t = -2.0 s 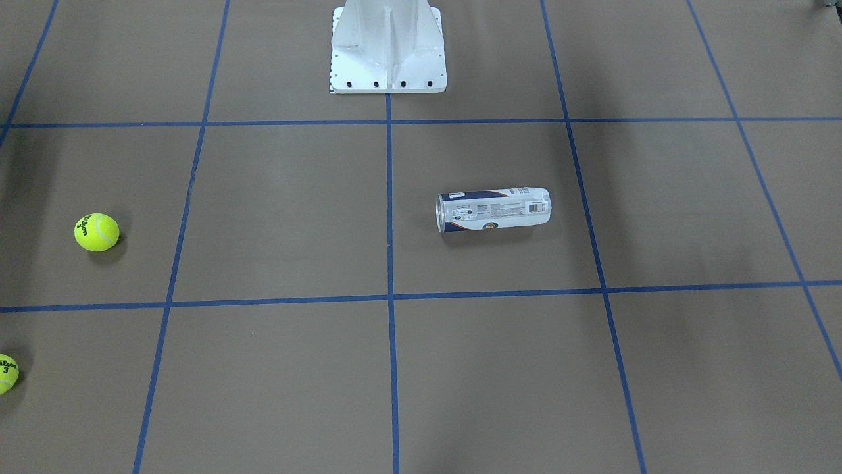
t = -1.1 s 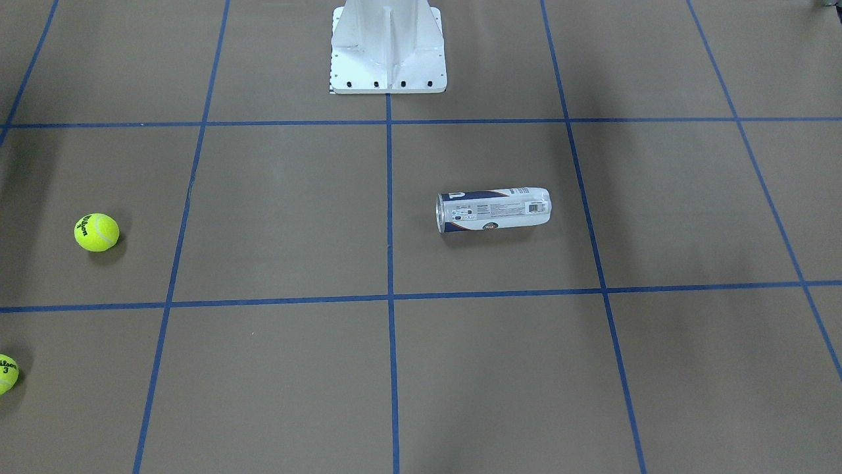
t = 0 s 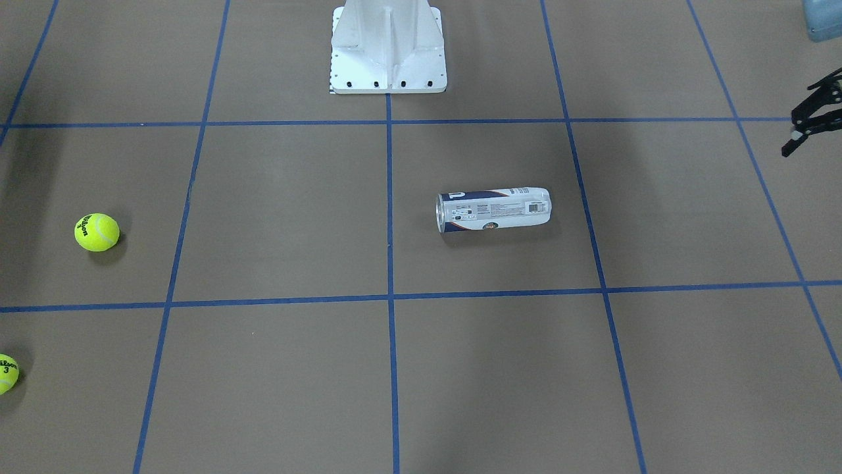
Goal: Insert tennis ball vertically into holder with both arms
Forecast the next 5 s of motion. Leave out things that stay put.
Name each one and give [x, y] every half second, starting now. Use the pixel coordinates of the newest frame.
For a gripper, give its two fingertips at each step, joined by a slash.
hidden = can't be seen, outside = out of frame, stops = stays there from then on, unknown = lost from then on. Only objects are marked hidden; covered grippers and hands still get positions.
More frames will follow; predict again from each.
white and navy tennis ball can: [493, 209] [493, 209] [493, 209] [493, 209] [493, 209] [493, 209] [493, 209] [493, 209] [491, 208] [486, 205] [452, 193]
robot's left gripper: outside/[789, 154] [682, 203]/[638, 161] [544, 192]/[515, 146] [472, 210]/[453, 165] [458, 222]/[445, 181] [449, 220]/[439, 181] [446, 222]/[436, 184] [445, 230]/[436, 192] [443, 230]/[435, 192] [437, 226]/[429, 195] [405, 211]/[394, 179]

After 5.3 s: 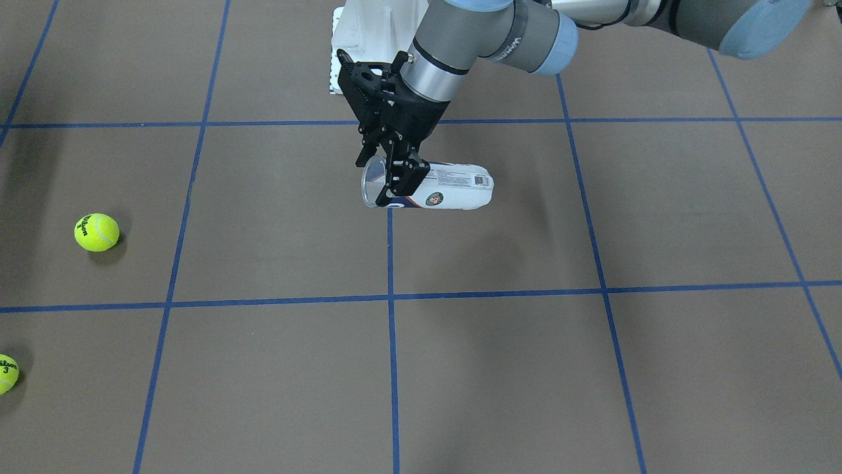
white and navy tennis ball can: [428, 186] [389, 200] [366, 214] [387, 225] [406, 232] [417, 228] [417, 223] stops
robot's left gripper: [382, 200]/[364, 167] [355, 194]/[321, 158] [368, 227]/[326, 189] [404, 237]/[367, 201] [423, 230]/[388, 194] [441, 227]/[408, 193] [438, 222]/[406, 187] [444, 221]/[405, 179] [436, 207]/[399, 162] [465, 175]/[427, 131] [539, 163]/[502, 124]

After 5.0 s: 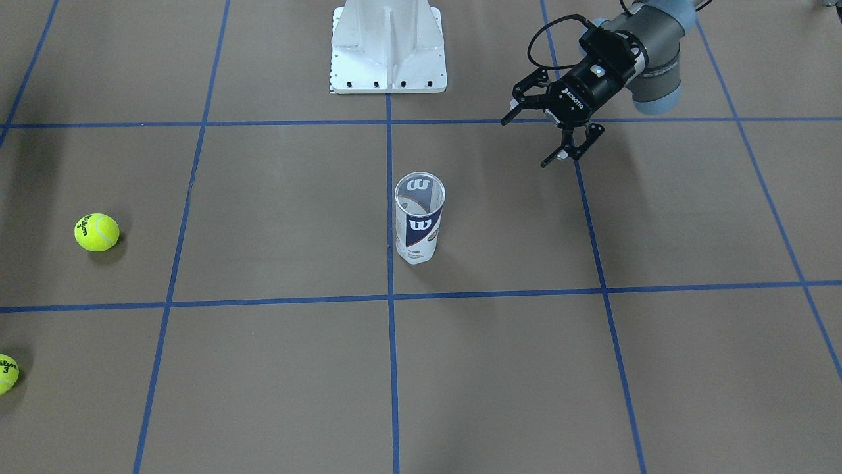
yellow tennis ball: [96, 232] [96, 232] [96, 232] [95, 232] [95, 232] [95, 230] [96, 228] [101, 227] [133, 230] [164, 234] [193, 232]
robot's left gripper: [540, 163]/[503, 125] [554, 186]/[519, 152] [552, 189]/[517, 155] [546, 188]/[512, 154] [542, 188]/[508, 154] [536, 190]/[502, 156] [536, 191]/[501, 157] [531, 195]/[496, 161] [503, 212]/[470, 178] [468, 227]/[436, 192] [450, 228]/[419, 195]
robot's right gripper: outside outside [96, 217]/[46, 222] [108, 226]/[58, 231] [114, 235]/[65, 241] [117, 233]/[68, 240] [118, 231]/[76, 238] [114, 225]/[80, 232] [125, 233]/[91, 244] [176, 238]/[141, 247] [221, 230]/[185, 240]

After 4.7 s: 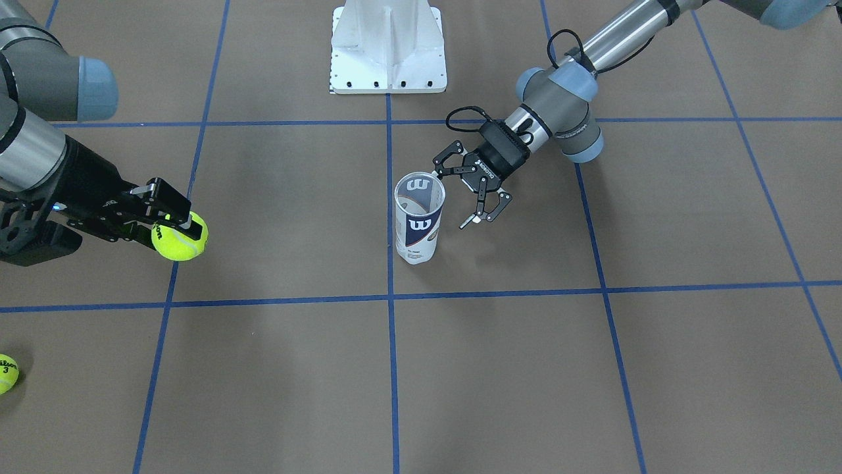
yellow tennis ball: [179, 236] [204, 229] [227, 222] [242, 215] [260, 208] [278, 200] [297, 192] [318, 182] [340, 173] [363, 169] [385, 166]
robot's left gripper: [458, 227]/[426, 193] [445, 229]/[415, 196] [439, 231]/[408, 198] [438, 235]/[406, 203] [434, 237]/[402, 205] [426, 242]/[394, 210] [432, 249]/[398, 217] [432, 250]/[399, 219] [426, 248]/[394, 216] [424, 249]/[394, 220] [422, 249]/[396, 224]
robot's right gripper: [199, 235]/[164, 244] [234, 227]/[198, 237] [247, 220]/[211, 230] [264, 214]/[228, 224] [285, 205]/[248, 215] [299, 199]/[262, 209] [315, 191]/[278, 203] [332, 183]/[294, 195] [362, 171]/[324, 183] [396, 160]/[357, 173] [418, 159]/[380, 171]

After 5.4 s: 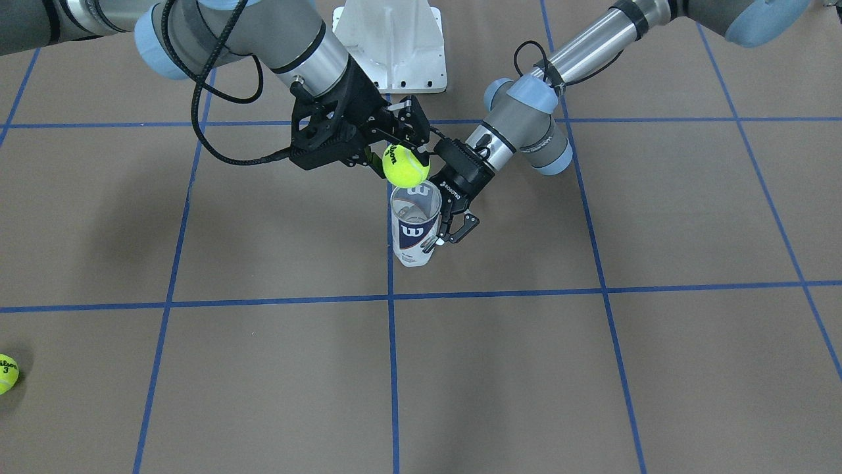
yellow tennis ball: [405, 163] [410, 171] [415, 180] [418, 189] [417, 198] [417, 201] [417, 204] [416, 207] [416, 215] [417, 230] [418, 242]
robot's right gripper: [428, 164]/[391, 175] [436, 170]/[398, 181] [436, 182]/[398, 192] [442, 185]/[403, 195] [449, 178]/[394, 192] [451, 179]/[404, 192] [430, 193]/[427, 194] [434, 195]/[434, 195] [437, 195]/[437, 195] [432, 195]/[431, 195] [390, 218]/[360, 223]

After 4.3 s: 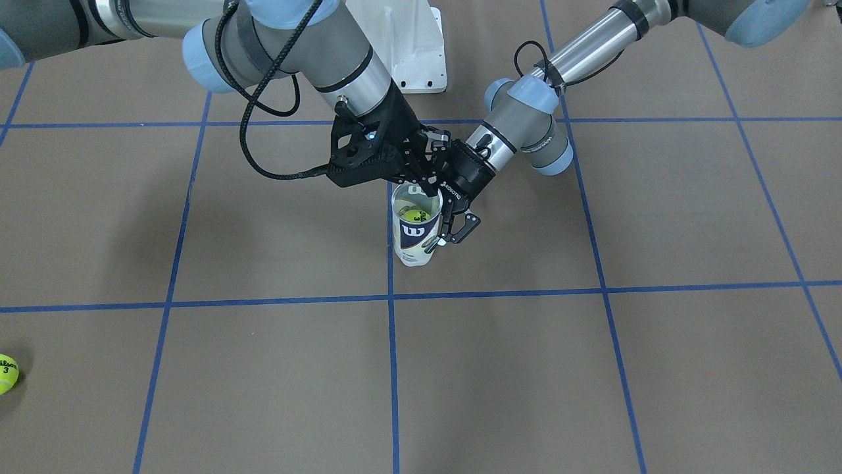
yellow tennis ball: [416, 220] [418, 242] stops
yellow tennis ball: [1, 374] [1, 374] [1, 374] [1, 374] [1, 374] [1, 374] [2, 375] [3, 377] [3, 379] [54, 364] [180, 321]
robot's right gripper: [436, 194]/[436, 194] [414, 206]/[401, 209] [302, 258]/[265, 263] [98, 311]/[33, 330] [15, 330]/outside outside [5, 363]/outside [19, 361]/outside [18, 364]/outside [10, 384]/outside [84, 391]/[38, 403]

